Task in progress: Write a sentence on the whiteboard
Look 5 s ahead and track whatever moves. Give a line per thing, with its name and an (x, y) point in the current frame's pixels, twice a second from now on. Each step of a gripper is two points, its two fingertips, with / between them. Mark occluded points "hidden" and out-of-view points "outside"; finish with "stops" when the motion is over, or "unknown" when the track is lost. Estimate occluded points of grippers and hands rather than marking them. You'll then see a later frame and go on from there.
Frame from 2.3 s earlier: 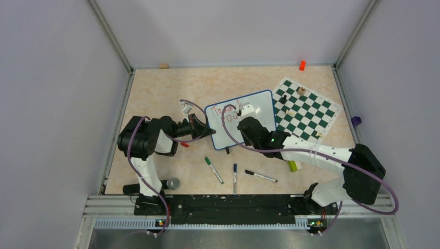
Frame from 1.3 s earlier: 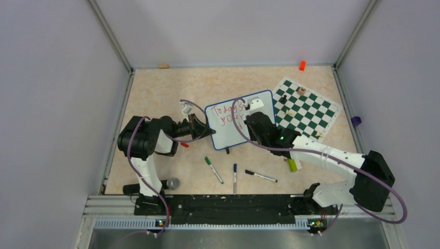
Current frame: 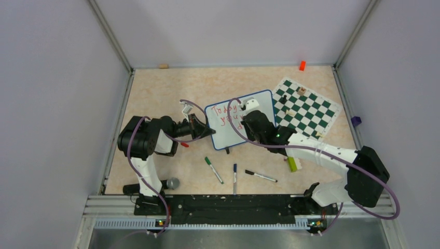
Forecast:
red marker with white barrel: (245, 125) (245, 125) (245, 124) (245, 124) (245, 124) (246, 124) (248, 124) (258, 124) (264, 127) (267, 129) (265, 133)
robot's right gripper: (248, 128)/(249, 128) (248, 130)/(249, 129) (249, 129)/(250, 128) (249, 128)/(250, 127) (249, 127)/(251, 127) (249, 128)/(250, 127) (251, 129)/(252, 129) (258, 123)/(260, 122) (263, 123)/(264, 123) (265, 125)/(266, 125) (264, 130)/(265, 130)

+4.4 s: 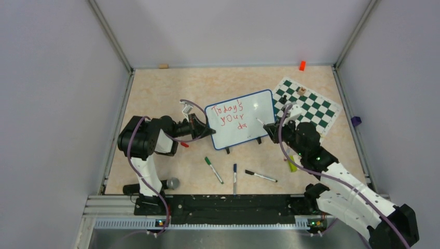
red marker with white barrel: (267, 128) (265, 133) (260, 133) (257, 131) (256, 129) stops
robot's right gripper: (265, 125)/(267, 124) (264, 130)/(265, 130) (257, 131)/(258, 130) (256, 129)/(258, 129) (254, 128)/(255, 127) (254, 128)/(255, 127) (255, 129)/(256, 129) (256, 127)/(257, 127) (255, 125)/(257, 125) (256, 129)/(257, 129) (255, 132)/(256, 132)

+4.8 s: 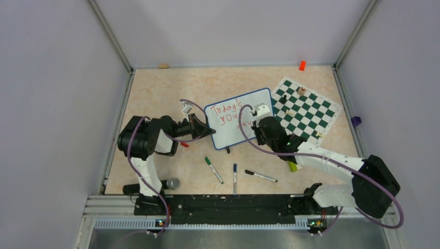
red marker with white barrel: (255, 128) (255, 129) (261, 129) (265, 129) stops
robot's left gripper: (215, 130)/(216, 131) (216, 130)/(216, 131) (214, 129)/(216, 133) (204, 124)/(208, 131) (183, 121)/(192, 123) (170, 134)/(186, 132) (151, 146)/(166, 134) (169, 151)/(181, 139) (177, 148)/(184, 139) (181, 145)/(185, 140) (179, 144)/(183, 140)
robot's right gripper: (256, 132)/(257, 131) (253, 132)/(255, 132) (261, 126)/(262, 125) (263, 126)/(264, 126) stops

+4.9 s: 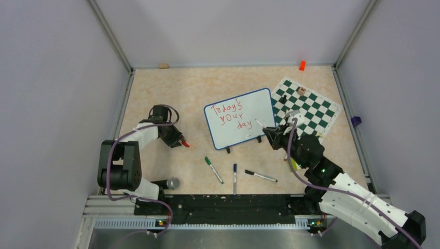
red marker with white barrel: (265, 129) (266, 130) (266, 130) (266, 130) (264, 131) (261, 134) (253, 136) (243, 139) (232, 142) (227, 135) (226, 134)
red marker cap: (185, 144) (185, 144) (185, 144) (183, 145) (181, 141) (180, 133) (188, 128) (199, 124) (208, 123) (212, 122) (213, 123)
robot's left gripper: (180, 145)/(184, 141) (174, 142)/(189, 132) (170, 150)/(186, 142) (177, 147)/(185, 144) (181, 142)/(181, 142) (175, 133)/(175, 133) (178, 124)/(178, 124) (199, 122)/(199, 122) (208, 121)/(208, 121) (211, 119)/(211, 119) (212, 119)/(212, 119)
robot's right gripper: (265, 128)/(266, 127) (265, 129)/(266, 128) (265, 129)/(266, 128) (265, 129)/(266, 128) (264, 129)/(265, 129) (260, 132)/(261, 132) (257, 134)/(258, 133) (243, 139)/(243, 138) (231, 141)/(232, 140) (226, 135)/(226, 134) (225, 133)/(225, 133)

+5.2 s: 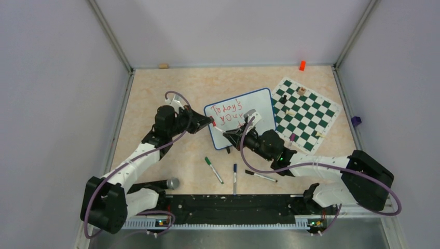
red marker with white barrel: (225, 133) (226, 133) (226, 133) (226, 133) (226, 133) (225, 131) (226, 125) (236, 126) (248, 130) (252, 144) (252, 157)
red marker cap: (213, 123) (213, 123) (213, 123) (214, 123) (214, 123) (214, 122) (217, 116) (227, 118) (240, 123) (242, 141) (241, 154)
robot's left gripper: (213, 120)/(213, 120) (213, 120)/(213, 120) (213, 120)/(213, 120) (213, 121)/(213, 121) (213, 120)/(213, 120) (213, 120)/(213, 120) (216, 116)/(216, 116) (228, 110)/(228, 110) (228, 126)/(231, 124) (200, 132)/(212, 128) (196, 131)/(196, 131)
robot's right gripper: (224, 132)/(225, 132) (225, 133)/(226, 132) (225, 132)/(226, 132) (226, 133)/(227, 132) (226, 132)/(227, 131) (224, 129)/(225, 129) (224, 122)/(225, 121) (232, 117)/(233, 117) (242, 129)/(243, 129) (249, 155)/(249, 154) (250, 149)/(260, 146)

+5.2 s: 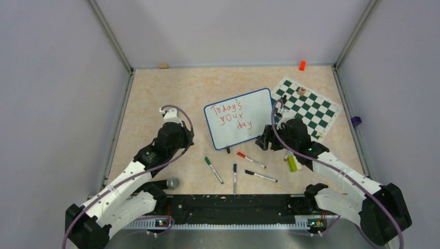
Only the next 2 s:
robot's left gripper: (192, 134)/(192, 134) (188, 131)/(188, 131) (182, 134)/(182, 134) (143, 127)/(160, 117) (144, 123)/(162, 116)
robot's right gripper: (257, 141)/(268, 139) (289, 122)/(304, 126) (300, 123)/(320, 128) (294, 121)/(313, 123) (294, 119)/(314, 121)

